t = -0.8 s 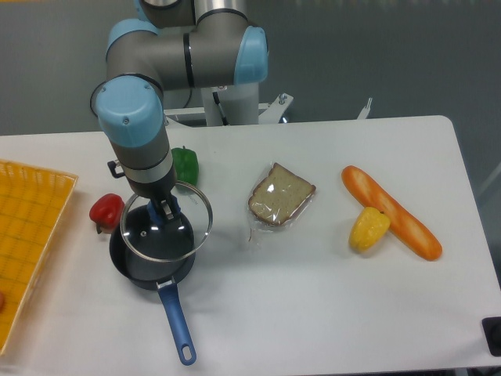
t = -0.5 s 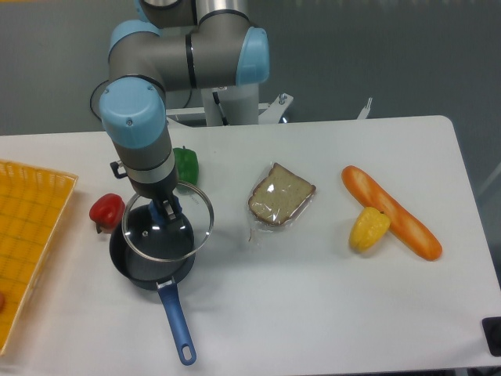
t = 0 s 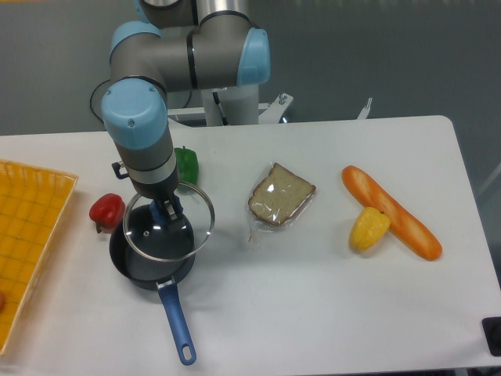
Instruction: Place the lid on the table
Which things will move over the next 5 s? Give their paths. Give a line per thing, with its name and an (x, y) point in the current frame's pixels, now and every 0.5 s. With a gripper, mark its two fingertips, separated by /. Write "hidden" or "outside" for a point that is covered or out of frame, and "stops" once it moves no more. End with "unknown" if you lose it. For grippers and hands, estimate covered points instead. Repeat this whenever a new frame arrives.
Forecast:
glass lid with blue knob: (169, 221) (188, 229) (206, 238) (225, 246) (244, 252) (263, 256) (284, 267) (299, 277) (302, 281) stops
gripper: (172, 220)/(163, 202) (174, 223)/(165, 205) (195, 234)/(185, 218) (234, 242)/(221, 227) (254, 247)/(238, 234) (272, 248)/(253, 238) (296, 262)/(275, 252) (313, 272)/(293, 262) (315, 276)/(294, 267) stops

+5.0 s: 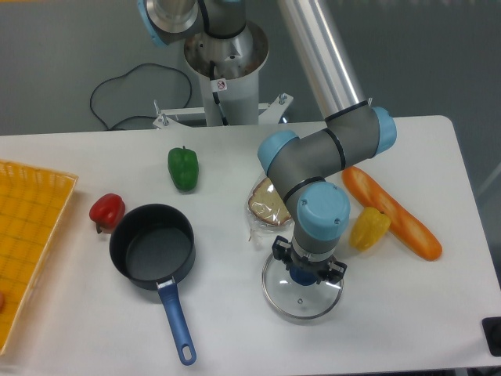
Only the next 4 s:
gripper: (315, 278)/(293, 268) (316, 279)/(293, 268) (316, 279)/(292, 268) (316, 279)/(291, 268) (318, 280)/(290, 267) (319, 281)/(289, 268) (328, 282)/(288, 265) (298, 283)/(261, 257) (249, 262)/(216, 232)

